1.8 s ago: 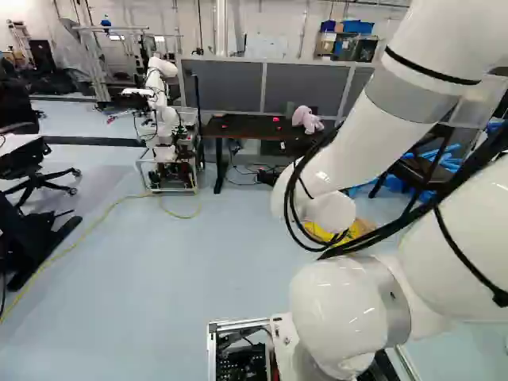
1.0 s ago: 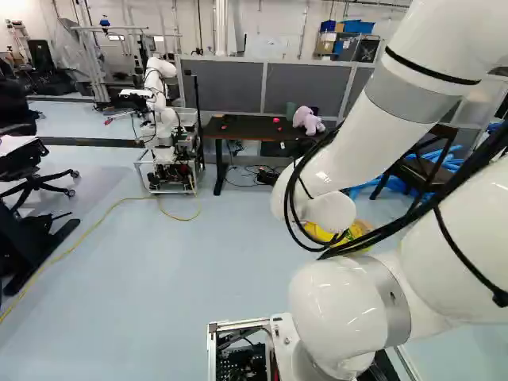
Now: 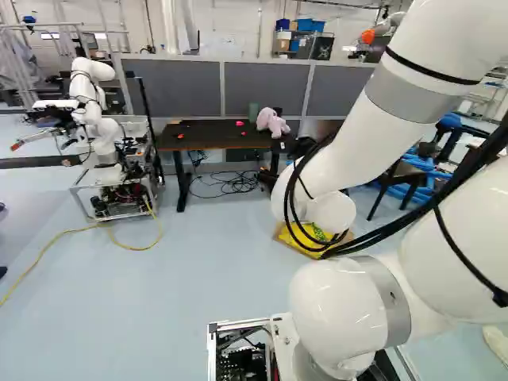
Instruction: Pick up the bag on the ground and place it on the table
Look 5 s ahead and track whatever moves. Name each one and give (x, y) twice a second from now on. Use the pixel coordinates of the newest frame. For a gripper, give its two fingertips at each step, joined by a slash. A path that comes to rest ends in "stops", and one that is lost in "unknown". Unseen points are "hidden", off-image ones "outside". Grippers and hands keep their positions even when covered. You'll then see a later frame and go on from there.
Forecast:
lemon-print Trader Joe's tote bag: (313, 235) (297, 243) (282, 250) (274, 259) (275, 269) stops
robot's right gripper: (263, 171)/(297, 170) (263, 171)/(297, 170) (263, 171)/(297, 170) (263, 171)/(297, 170) (263, 171)/(297, 170) (262, 169)/(296, 168) (260, 174)/(293, 172) (259, 188)/(290, 185) (261, 203)/(291, 200) (263, 212)/(292, 210) (265, 219)/(293, 216)

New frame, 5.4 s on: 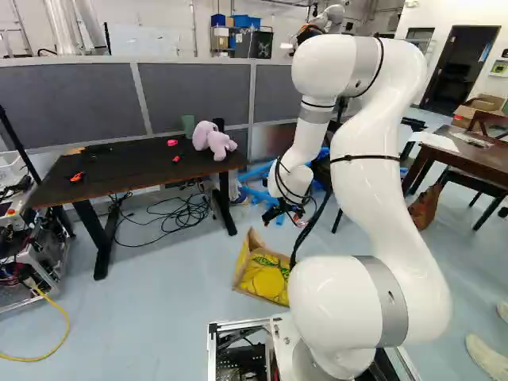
robot's right gripper: (267, 226)/(293, 221) (268, 238)/(292, 229) (270, 246)/(289, 232) (271, 253)/(285, 234) (274, 259)/(280, 238) (273, 264)/(279, 242) (272, 268)/(279, 247) (271, 271)/(277, 250) (270, 274)/(276, 253) (270, 275)/(275, 257) (272, 270)/(273, 265)

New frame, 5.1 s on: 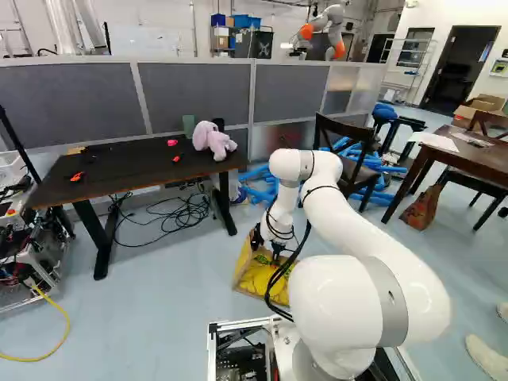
lemon-print Trader Joe's tote bag: (275, 272) (274, 271) (272, 270) (271, 269) (269, 269) (270, 271) (270, 273) (273, 271) (275, 269) (278, 265) (281, 261)
robot's right gripper: (272, 268)/(273, 267) (272, 265)/(273, 264) (271, 263)/(271, 262) (269, 262)/(269, 261) (266, 262)/(266, 261) (265, 263)/(265, 263) (267, 264)/(267, 263) (268, 259)/(268, 258) (269, 256)/(270, 255) (271, 253)/(272, 252) (272, 248)/(273, 247)

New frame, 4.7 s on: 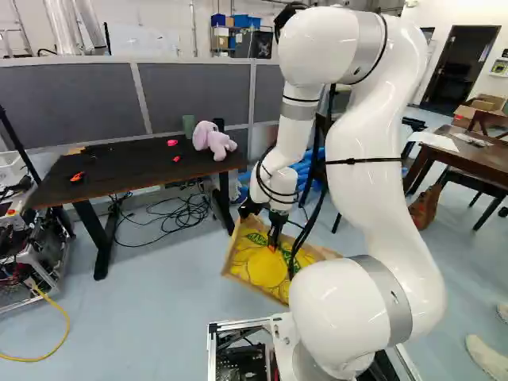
lemon-print Trader Joe's tote bag: (279, 264) (282, 260) (284, 254) (287, 248) (291, 242) (296, 237) (300, 231) (303, 224) (306, 217) (308, 208) (310, 198)
robot's right gripper: (272, 251)/(272, 250) (273, 246)/(273, 246) (275, 242)/(275, 242) (277, 238)/(278, 237) (280, 232)/(281, 231) (284, 225)/(285, 225) (288, 219)/(288, 218) (290, 211)/(291, 210) (291, 203)/(291, 203) (292, 194)/(292, 193) (292, 184)/(293, 184)

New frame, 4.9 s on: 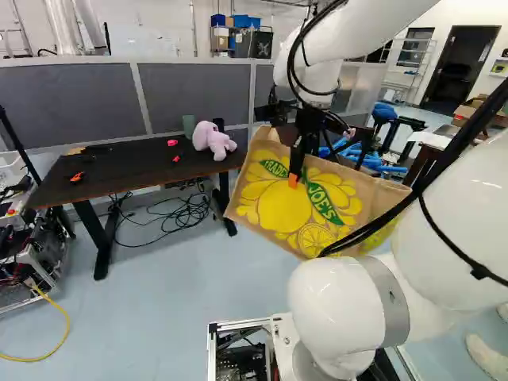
lemon-print Trader Joe's tote bag: (310, 200) (312, 189) (317, 175) stops
robot's right gripper: (292, 186)/(293, 186) (292, 174)/(293, 173) (296, 160)/(296, 159) (296, 155)/(297, 155) stops

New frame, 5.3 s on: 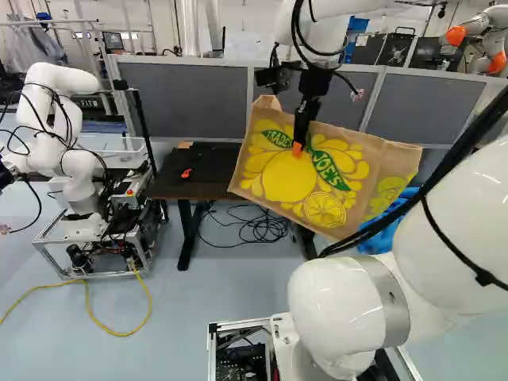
lemon-print Trader Joe's tote bag: (318, 172) (317, 171) (317, 171) (317, 171) (313, 167) (303, 162) (298, 160) (294, 157) (291, 154) (281, 154) (271, 153)
robot's right gripper: (296, 155)/(297, 155) (296, 155)/(297, 155) (296, 155)/(297, 155) (296, 155)/(296, 154) (293, 152)/(293, 152) (285, 149)/(286, 148) (281, 147)/(281, 147) (279, 144)/(280, 143) (277, 140)/(278, 140) (275, 138)/(276, 138) (269, 135)/(270, 135)

